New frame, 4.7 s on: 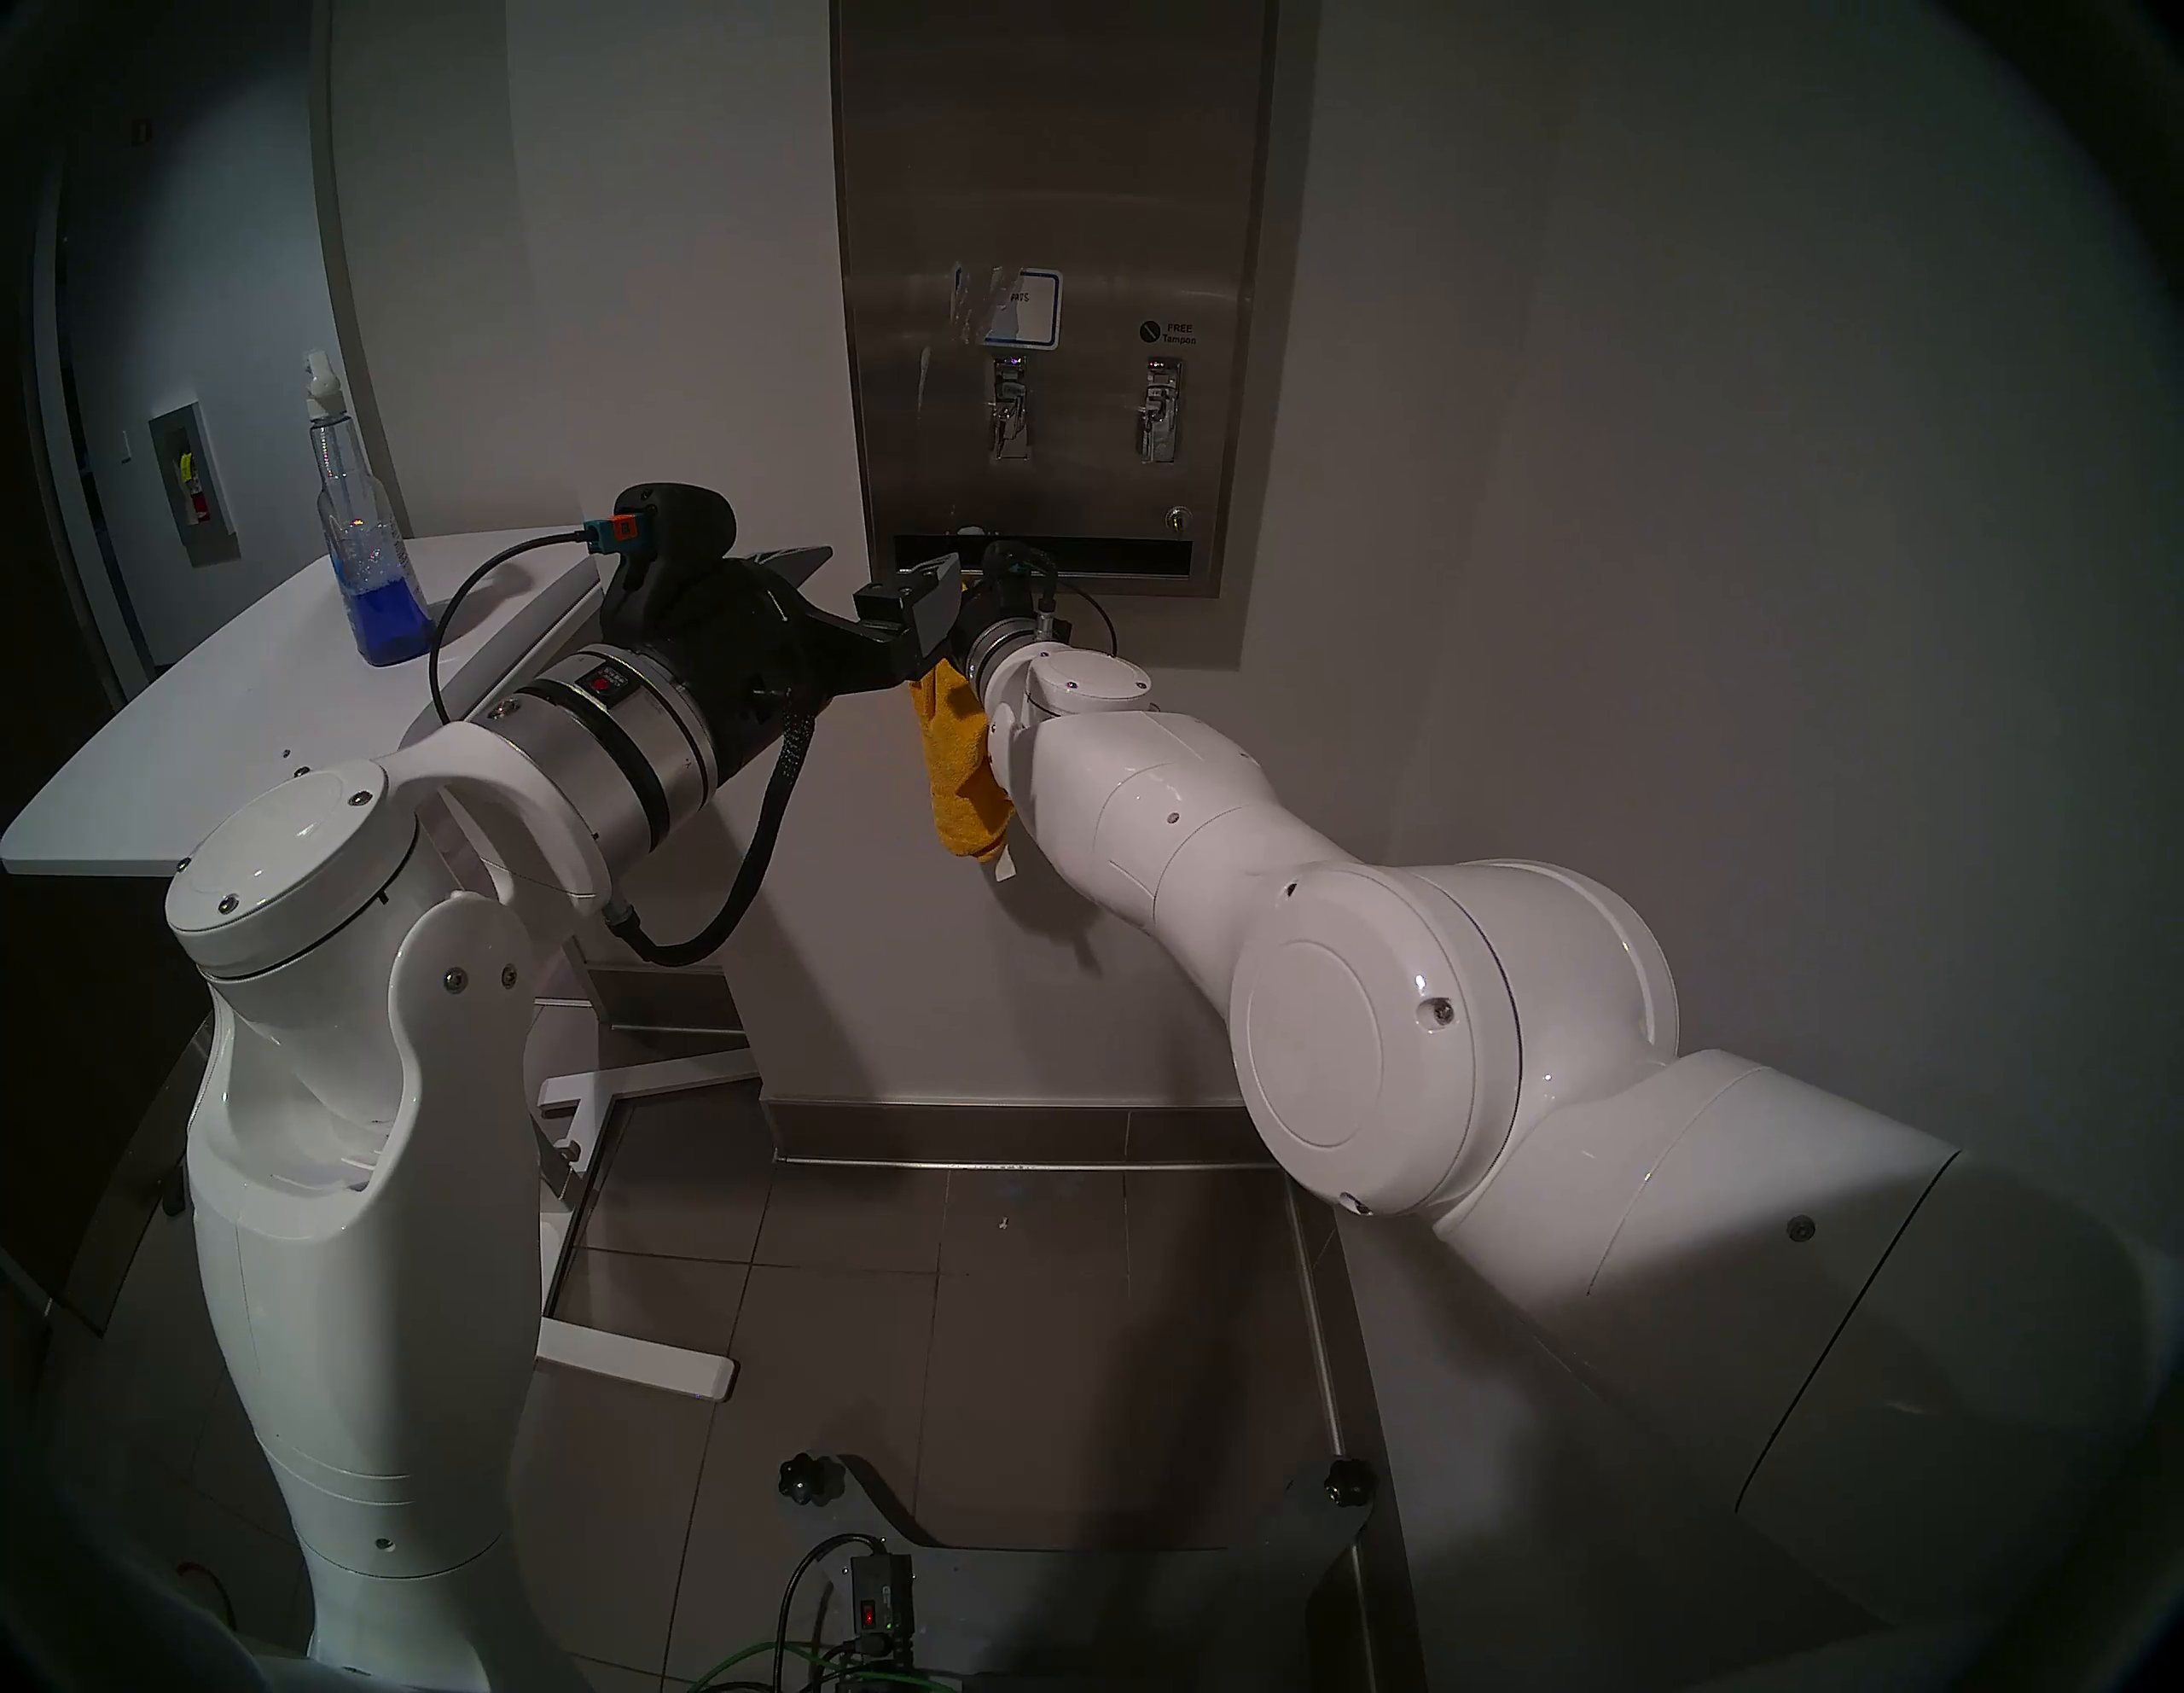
yellow cloth: (962, 720) (874, 556) (860, 382) (888, 390) (911, 396) (911, 403) (904, 512) (938, 580) (950, 606) (912, 522) (912, 369)
robot's right gripper: (965, 600)/(963, 600) (914, 419)/(911, 419) (898, 203)/(896, 203) (944, 147)/(941, 148) (955, 226)/(952, 226) (954, 243)/(951, 243) (936, 377)/(933, 377) (938, 484)/(935, 484) (938, 477)/(935, 477) (934, 404)/(932, 404) (970, 183)/(967, 183)

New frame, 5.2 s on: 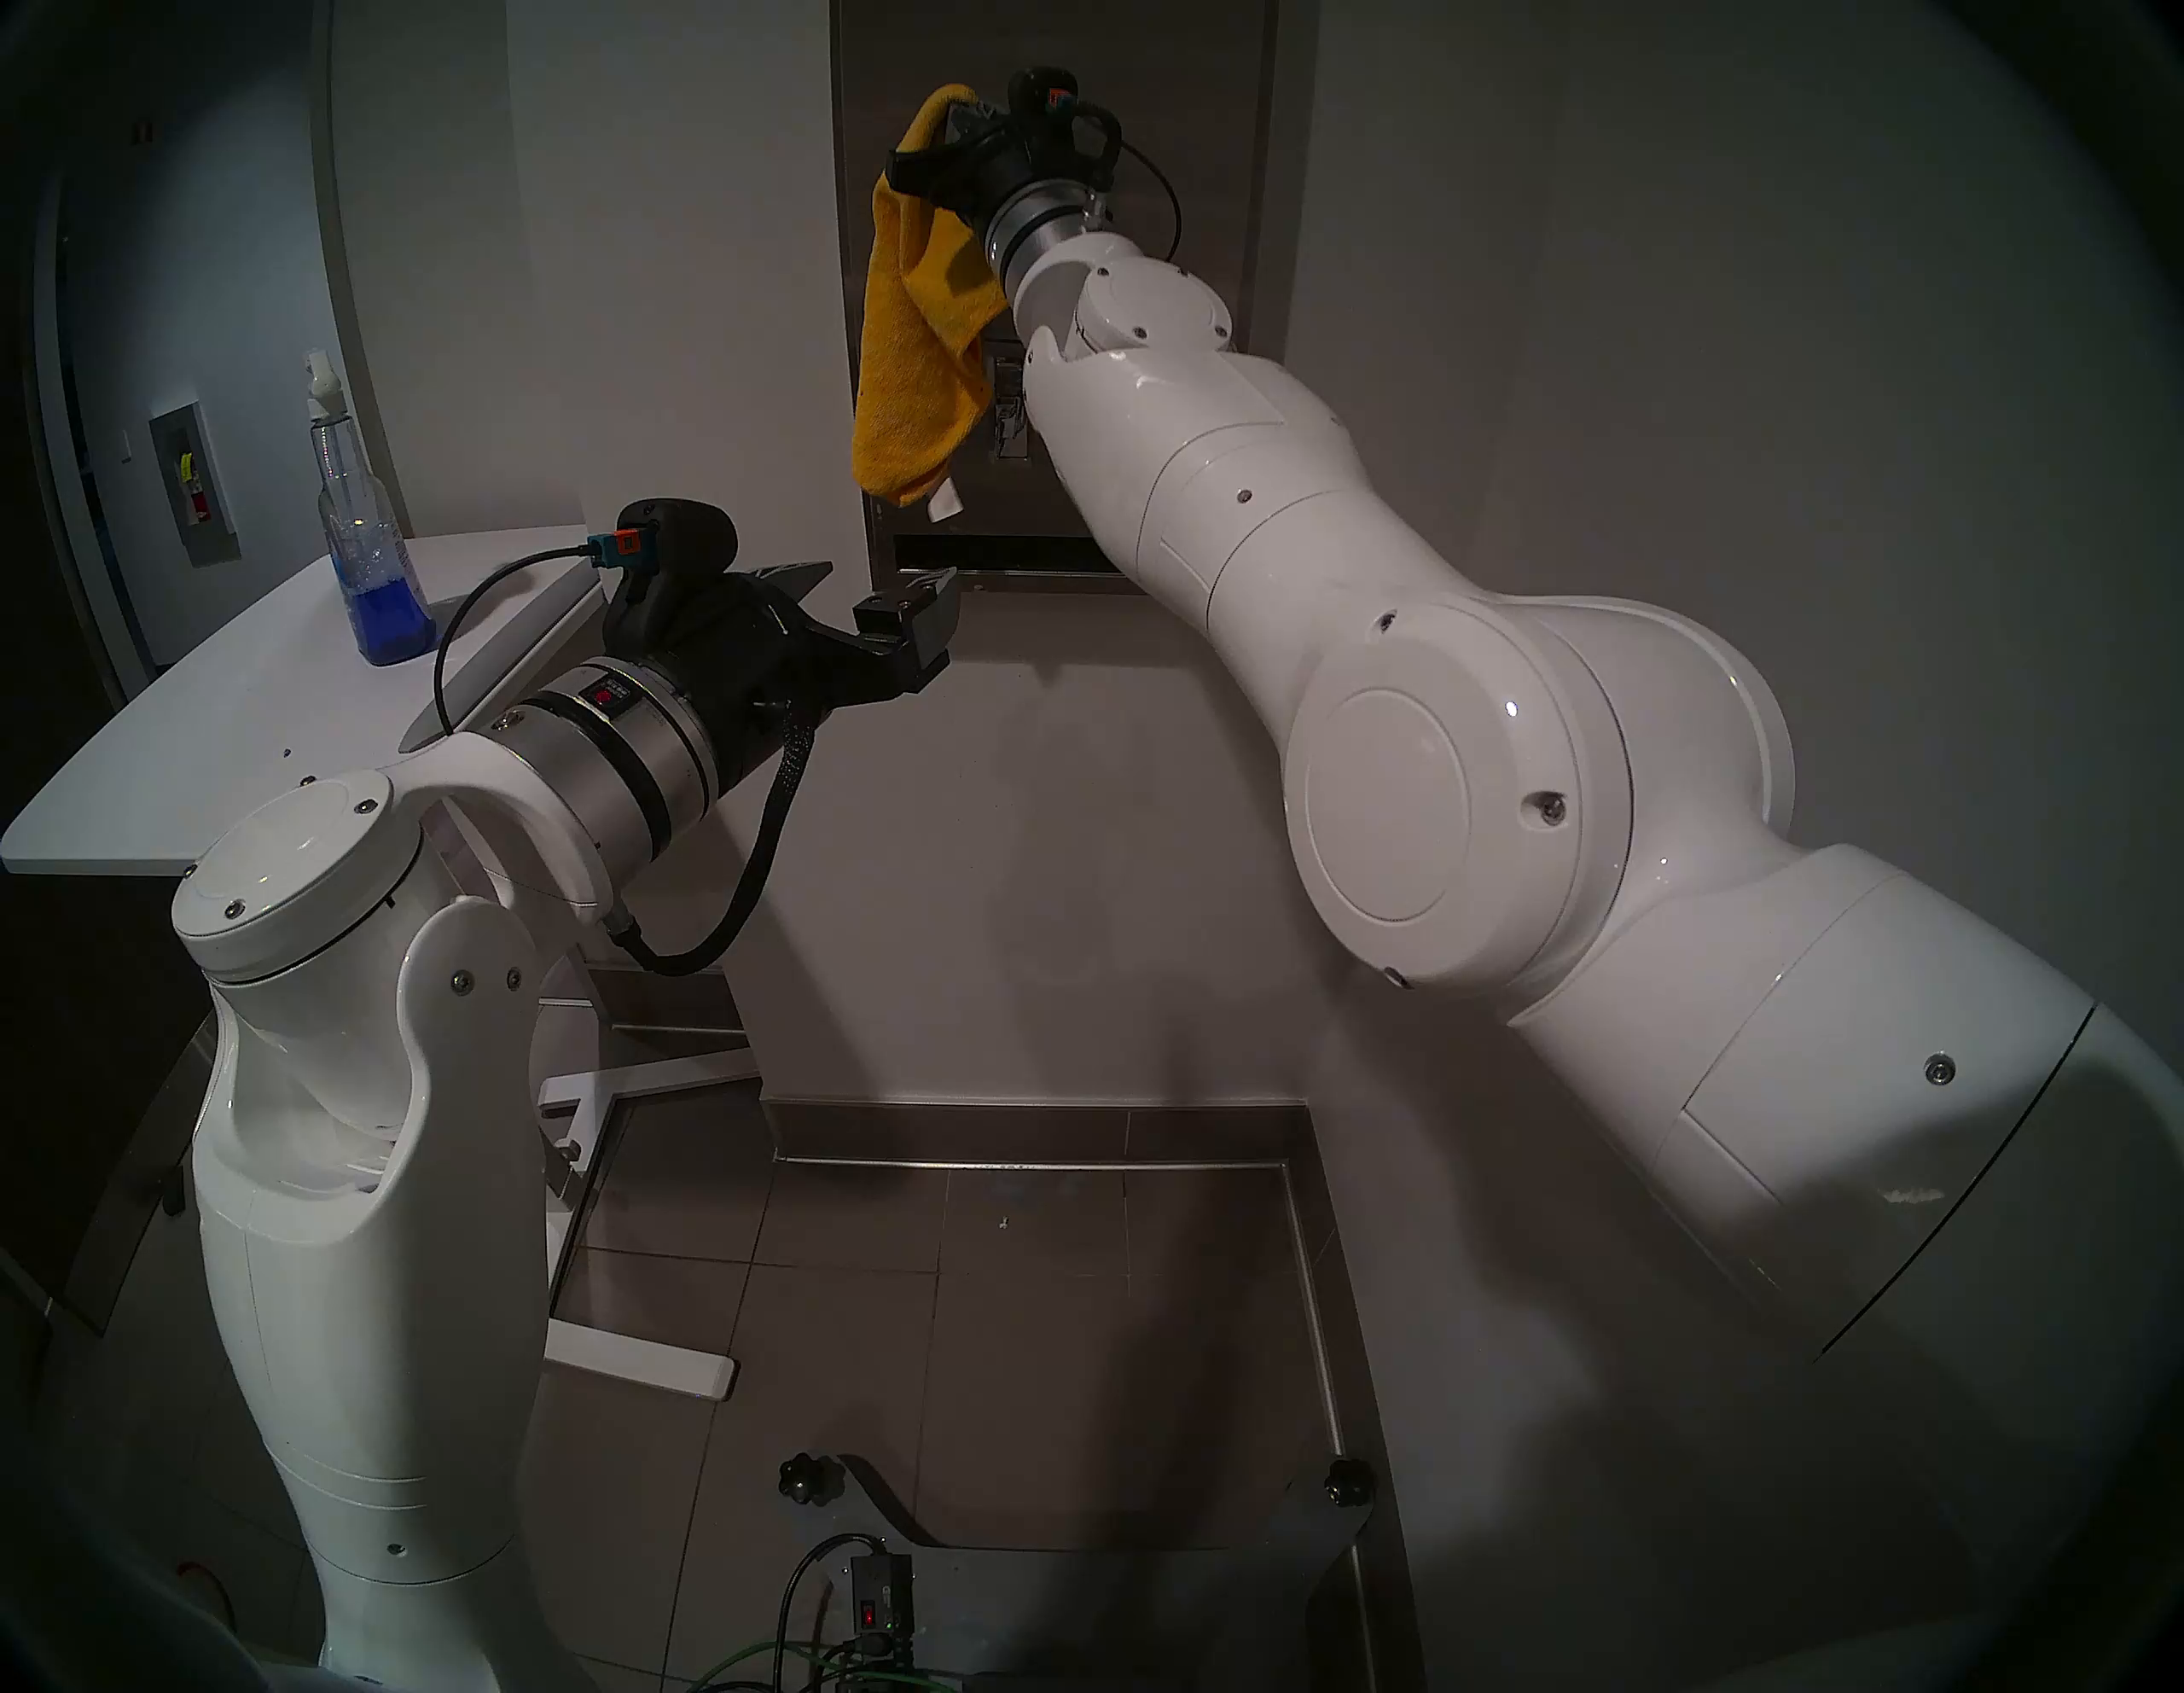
yellow cloth: (928, 304) (891, 379) (901, 410) (911, 543) (932, 580) (880, 430) (848, 345) (889, 332) (931, 319) (956, 309) (949, 321)
robot's right gripper: (977, 105)/(974, 105) (928, 204)/(925, 204) (964, 257)/(961, 256) (933, 411)/(931, 410) (932, 447)/(929, 447) (919, 264)/(916, 264) (859, 143)/(857, 144) (967, 219)/(964, 219) (1008, 199)/(1005, 199) (1022, 115)/(1019, 115) (1039, 114)/(1037, 115)

